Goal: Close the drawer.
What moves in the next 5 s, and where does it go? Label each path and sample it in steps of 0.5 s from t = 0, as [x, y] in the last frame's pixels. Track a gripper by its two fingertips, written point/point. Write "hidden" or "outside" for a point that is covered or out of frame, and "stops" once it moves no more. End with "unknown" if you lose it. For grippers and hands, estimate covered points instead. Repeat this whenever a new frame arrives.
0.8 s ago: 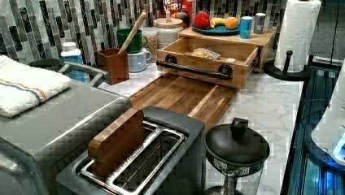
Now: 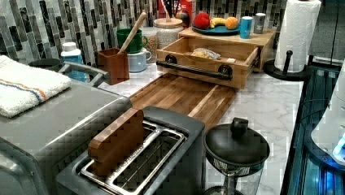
wooden drawer with black handle: [209, 60] [209, 60] [209, 60] [209, 60] [209, 60] [209, 60] [211, 59] [214, 56] [218, 52] [222, 48] [224, 47]
black robot gripper: [171, 17]/[168, 15] [171, 36]/[168, 34] [171, 55]/[169, 53] [174, 68]/[171, 66] [178, 77]/[175, 75] [185, 82]/[183, 81] [191, 83]/[188, 82] [196, 78]/[193, 77] [200, 71]/[198, 70] [205, 65]/[202, 64] [206, 63]/[204, 61]

